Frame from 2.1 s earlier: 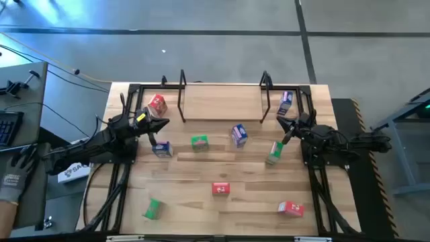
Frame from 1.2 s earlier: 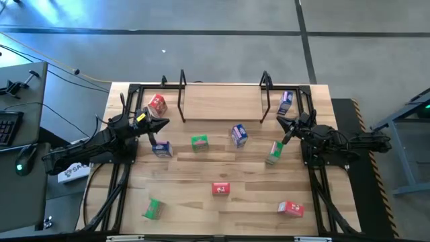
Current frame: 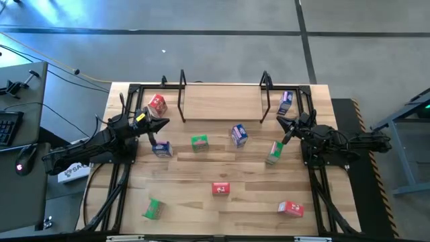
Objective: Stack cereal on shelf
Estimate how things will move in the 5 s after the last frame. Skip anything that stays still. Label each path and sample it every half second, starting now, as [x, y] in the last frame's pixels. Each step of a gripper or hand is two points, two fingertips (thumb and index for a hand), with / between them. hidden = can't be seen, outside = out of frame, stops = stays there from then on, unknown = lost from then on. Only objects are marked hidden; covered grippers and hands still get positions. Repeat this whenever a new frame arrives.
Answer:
blue cereal box: [239, 135] [239, 135] [239, 135] [239, 135] [239, 135] [239, 135] [239, 135] [239, 135] [239, 135] [239, 132] [237, 97]
robot's left gripper: [169, 120]/[169, 120] [168, 117]/[168, 117] [164, 111]/[164, 111] [164, 109]/[164, 109] [169, 112]/[169, 112] stops
robot's right gripper: [277, 117]/[277, 117] [277, 117]/[277, 117] [277, 117]/[277, 117] [280, 112]/[280, 112] [280, 110]/[282, 108] [261, 114]/[267, 107] [238, 129]/[245, 122] [235, 130]/[244, 125] [235, 135]/[243, 131] [237, 130]/[240, 127] [240, 96]/[241, 91]

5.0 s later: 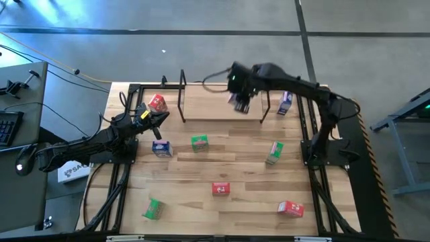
blue cereal box: [237, 97] [246, 87] [248, 84] [248, 84] [248, 82] [249, 82] hidden [249, 82] stops
robot's left gripper: [170, 113]/[170, 113] [170, 113]/[170, 113] [170, 113]/[170, 113] [170, 113]/[170, 113] [170, 113]/[170, 113] [168, 111]/[168, 112] [172, 110]/[172, 110] [169, 102]/[169, 102] [156, 103]/[160, 107] [149, 98]/[156, 104] [148, 99]/[156, 105]
robot's right gripper: [240, 96]/[241, 91] [249, 85]/[250, 80] [249, 87]/[249, 81] [249, 85]/[250, 76] [248, 78]/[249, 70] [233, 85]/[233, 85] [217, 95]/[217, 95] [231, 120]/[231, 120] [234, 125]/[234, 125] stops

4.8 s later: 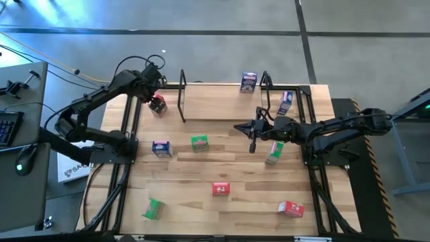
red cereal box: [157, 106] [157, 106] [155, 101] [178, 94] [201, 87] [221, 83] [226, 87] [223, 90] stops
hand on the left: outside outside outside outside outside [194, 234]/[197, 221] [201, 231]/[205, 218] [200, 229]/[205, 216] [188, 236]/[190, 224] outside outside
robot's left gripper: [148, 99]/[156, 105] [148, 101]/[156, 107] [150, 97]/[155, 101] [148, 61]/[152, 65] [191, 60]/[193, 66] [218, 80]/[218, 85] [222, 84]/[223, 90] [223, 80]/[224, 89] [219, 70]/[219, 79] [202, 90]/[202, 93] [210, 89]/[211, 90]

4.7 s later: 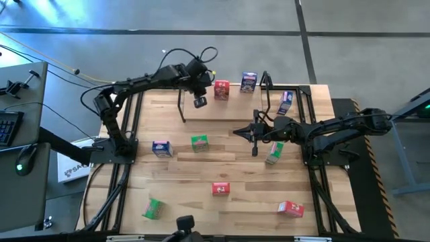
robot's left gripper: [206, 91]/[206, 92] [213, 90]/[213, 91] [218, 93]/[218, 94] [222, 92]/[223, 93] [223, 90]/[223, 91] [221, 88]/[221, 89] [225, 92]/[225, 93] [225, 90]/[226, 91] [226, 89]/[226, 90] [219, 91]/[219, 92] [222, 87]/[222, 88]

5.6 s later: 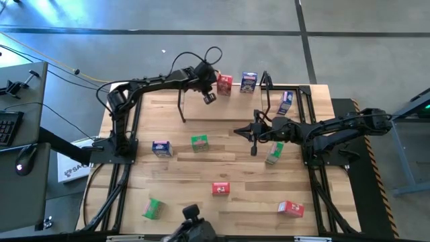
green cereal box: [200, 143] [200, 143] [200, 143] [200, 143] [200, 143] [200, 143] [200, 143] [200, 143] [200, 143] [201, 141] [203, 135]
hand on the left: [183, 233]/[187, 221] [189, 234]/[193, 222] [195, 238]/[198, 228] [196, 241]/[199, 232] outside outside outside outside outside outside outside
robot's left gripper: [211, 86]/[211, 87] [218, 90]/[218, 90] [222, 94]/[222, 94] [222, 94]/[223, 95] [224, 97]/[224, 97] [214, 111]/[214, 112] [203, 134]/[204, 140] [200, 132]/[202, 142] [200, 134]/[202, 145] [198, 136]/[200, 146] [198, 137]/[199, 144]

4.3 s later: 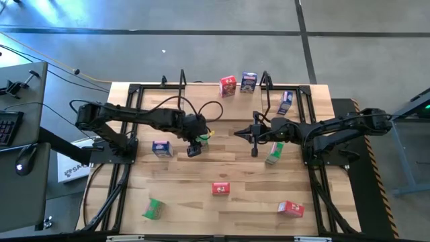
green cereal box: [200, 143] [202, 137] [205, 131] [206, 118] [206, 102] [207, 85] stops
hand on the left: outside outside outside outside outside [179, 231]/[182, 218] [177, 229]/[181, 216] [175, 229]/[179, 216] [172, 237]/[175, 225] outside outside
robot's left gripper: [200, 135]/[202, 146] [198, 137]/[199, 145] [202, 130]/[202, 136] [203, 105]/[204, 112] [201, 84]/[201, 90] [206, 83]/[206, 88] [205, 82]/[205, 90] [204, 77]/[204, 86] [205, 87]/[205, 95] [205, 95]/[205, 95] [206, 93]/[207, 94]

